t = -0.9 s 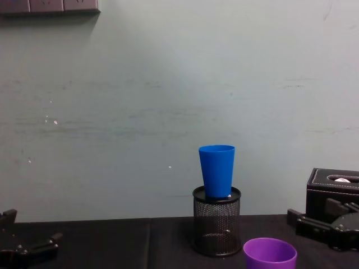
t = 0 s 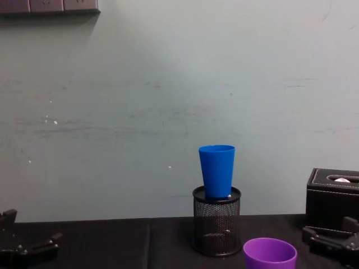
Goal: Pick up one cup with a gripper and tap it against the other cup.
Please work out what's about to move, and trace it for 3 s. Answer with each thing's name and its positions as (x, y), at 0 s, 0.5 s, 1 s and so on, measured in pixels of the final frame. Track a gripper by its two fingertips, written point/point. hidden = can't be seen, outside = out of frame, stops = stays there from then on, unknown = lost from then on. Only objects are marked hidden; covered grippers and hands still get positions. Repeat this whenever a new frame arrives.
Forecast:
robot's right gripper: (304, 235)/(343, 223) (307, 248)/(346, 237) (307, 253)/(346, 241) stops

